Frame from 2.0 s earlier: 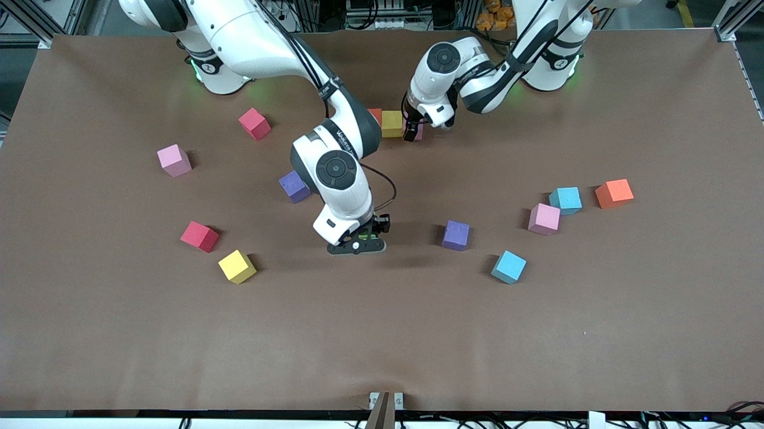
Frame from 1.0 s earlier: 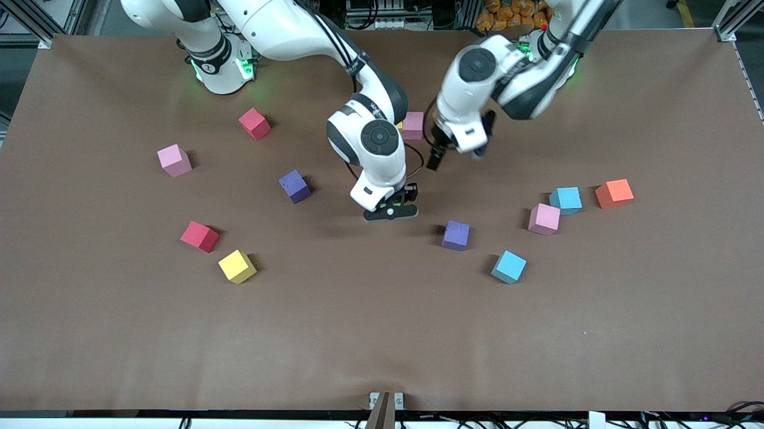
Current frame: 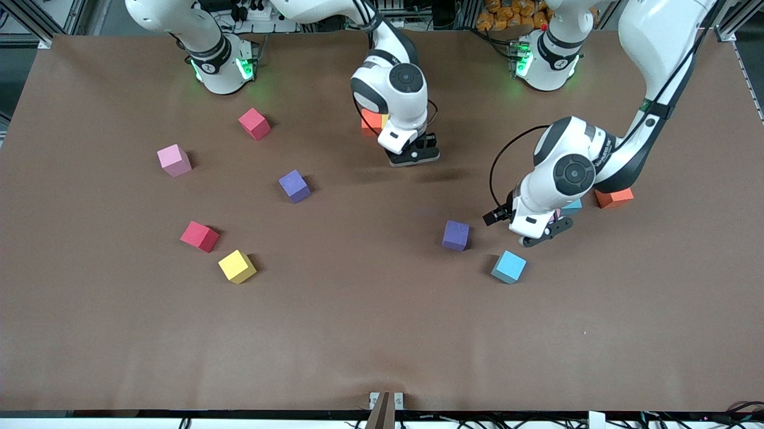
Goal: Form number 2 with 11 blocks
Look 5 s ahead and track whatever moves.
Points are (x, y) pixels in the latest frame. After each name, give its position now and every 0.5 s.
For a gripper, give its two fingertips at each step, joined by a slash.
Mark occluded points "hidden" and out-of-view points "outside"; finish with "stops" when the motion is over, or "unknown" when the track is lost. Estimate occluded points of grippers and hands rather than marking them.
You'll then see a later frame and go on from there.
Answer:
robot's left gripper: (491, 220)/(520, 206) (509, 227)/(542, 226) (509, 236)/(543, 243) (503, 251)/(537, 261) (497, 259)/(530, 270) (499, 262)/(531, 273) (497, 264)/(529, 275) (491, 263)/(523, 274) (495, 265)/(526, 276) (493, 264)/(524, 275) (495, 269)/(515, 275)
robot's right gripper: (402, 160)/(420, 157) (404, 154)/(422, 152) (405, 154)/(423, 152) (405, 154)/(422, 152) (405, 154)/(422, 152) (405, 153)/(422, 151) (401, 152)/(424, 149) (398, 151)/(426, 149) (398, 149)/(427, 147) (380, 171)/(412, 171) (326, 219)/(359, 219)

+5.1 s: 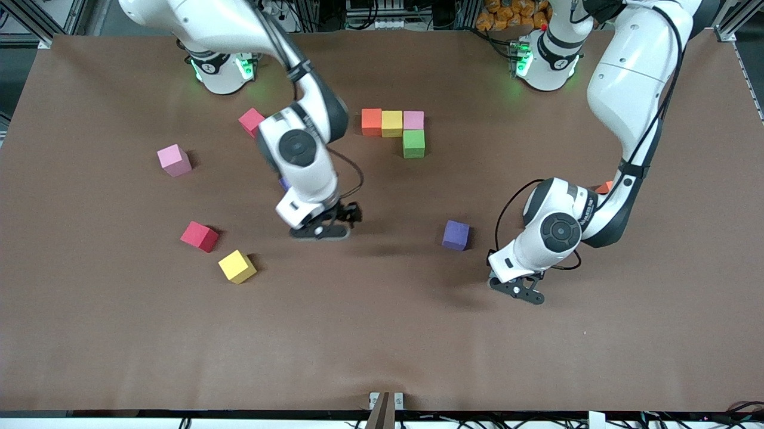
light blue block: (509, 267) (509, 263) (493, 245) (472, 227) (446, 210) hidden hidden hidden (424, 185) stops
robot's left gripper: (495, 269)/(515, 276) (499, 261)/(519, 265) (486, 247)/(508, 249) (455, 222)/(476, 218) (432, 208)/(453, 202) (418, 197)/(438, 192) (406, 188)/(425, 182) (402, 178)/(421, 173) (415, 185)/(432, 180) (410, 189)/(427, 184) (409, 186)/(426, 182)
robot's right gripper: (318, 225)/(352, 224) (248, 263)/(283, 258) (218, 275)/(251, 261) (217, 280)/(247, 259) (222, 274)/(247, 251) (211, 275)/(237, 253) (215, 276)/(241, 254) (217, 275)/(242, 254) (219, 275)/(245, 254) (226, 272)/(242, 259) (227, 275)/(243, 261)

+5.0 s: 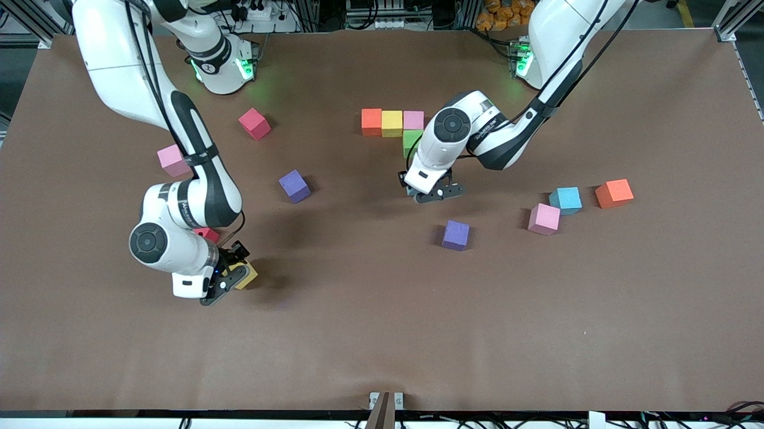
light blue block: (419, 184) (417, 177) (415, 171) (414, 167) stops
yellow block: (239, 272) (238, 273) (238, 273) (238, 273) (238, 273) (238, 273) (238, 273) (238, 273) (253, 268) (277, 259) hidden
robot's left gripper: (409, 186)/(426, 182) (407, 179)/(424, 176) (406, 173)/(423, 171) (405, 169)/(422, 167) (409, 171)/(426, 169) (406, 167)/(423, 165) (405, 165)/(422, 163) (400, 167)/(428, 162) (394, 170)/(424, 164) (417, 191)/(447, 178) (486, 229)/(518, 215)
robot's right gripper: (227, 275)/(243, 262) (226, 274)/(241, 261) (225, 275)/(241, 262) (226, 275)/(241, 262) (226, 275)/(241, 262) (225, 275)/(240, 261) (225, 275)/(240, 261) (225, 275)/(240, 261) (235, 275)/(249, 260) (292, 253)/(300, 235) (352, 215)/(355, 197)

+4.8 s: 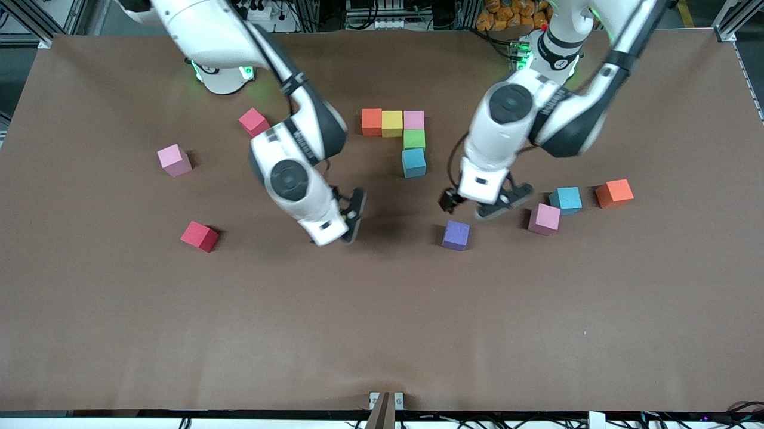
yellow block: hidden hidden (384, 183) (385, 176) (387, 171) (390, 166) stops
robot's left gripper: (452, 212)/(483, 196) (524, 244)/(557, 232) (530, 251)/(562, 243) (528, 251)/(561, 244) (527, 240)/(561, 235) (534, 230)/(569, 231) (534, 226)/(568, 227) (536, 225)/(570, 226) (534, 224)/(568, 225) (531, 223)/(564, 224) (526, 218)/(559, 220)
robot's right gripper: (331, 230)/(336, 212) (364, 204)/(365, 186) (378, 188)/(377, 171) (381, 179)/(380, 163) (379, 173)/(379, 156) (384, 173)/(384, 157) stops

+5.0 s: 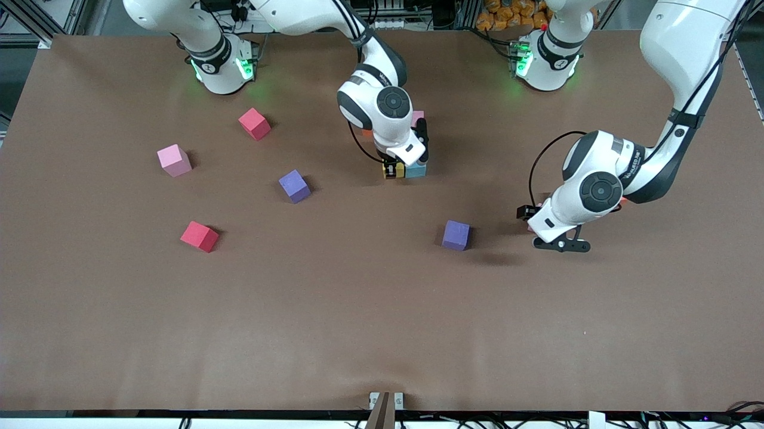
pink block: (544, 219) hidden hidden (544, 219) (544, 219) (544, 219) (544, 219) (542, 221) (518, 217) (479, 201) (448, 182)
robot's left gripper: (526, 218)/(559, 221) (524, 214)/(557, 218) (526, 211)/(559, 217) (535, 212)/(567, 218) (534, 215)/(566, 221) (533, 215)/(564, 221) (532, 216)/(563, 222) (535, 220)/(554, 223) (511, 217)/(530, 217) (472, 204)/(490, 197) (439, 184)/(454, 171)
robot's right gripper: (389, 174)/(388, 156) (389, 177)/(388, 150) (386, 173)/(385, 145) (383, 172)/(383, 143) (350, 192)/(356, 161) (285, 223)/(299, 193) (268, 220)/(287, 192) (268, 216)/(288, 189) (269, 222)/(294, 197) (272, 215)/(299, 192) (266, 218)/(293, 195)

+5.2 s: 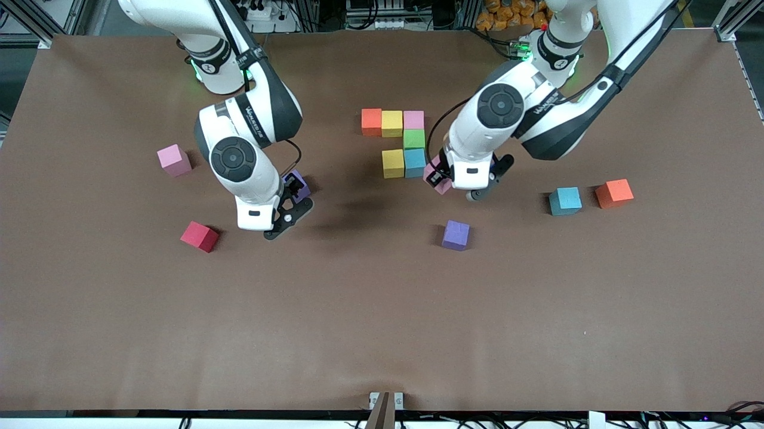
pink block: (439, 175) (417, 162) (400, 154) (383, 150) (367, 154) (362, 154) (363, 157) (365, 160) stops
red block: (199, 236) (199, 236) (199, 236) (199, 236) (199, 236) (199, 236) (199, 236) (199, 236) (203, 237) (213, 242) (218, 244)
robot's left gripper: (434, 180)/(447, 166) (412, 168)/(422, 151) (392, 160)/(399, 142) (381, 159)/(384, 141) (366, 162)/(366, 145) (360, 162)/(361, 145) (364, 167)/(364, 151) (362, 166)/(362, 150) (364, 168)/(365, 153) stops
robot's right gripper: (266, 218)/(293, 196) (233, 232)/(264, 212) (210, 241)/(241, 224) (199, 248)/(224, 224) (196, 247)/(216, 219) (170, 252)/(189, 224) (176, 250)/(194, 223) (188, 250)/(206, 224) (194, 248)/(207, 226) (201, 252)/(212, 235) (218, 249)/(229, 233)

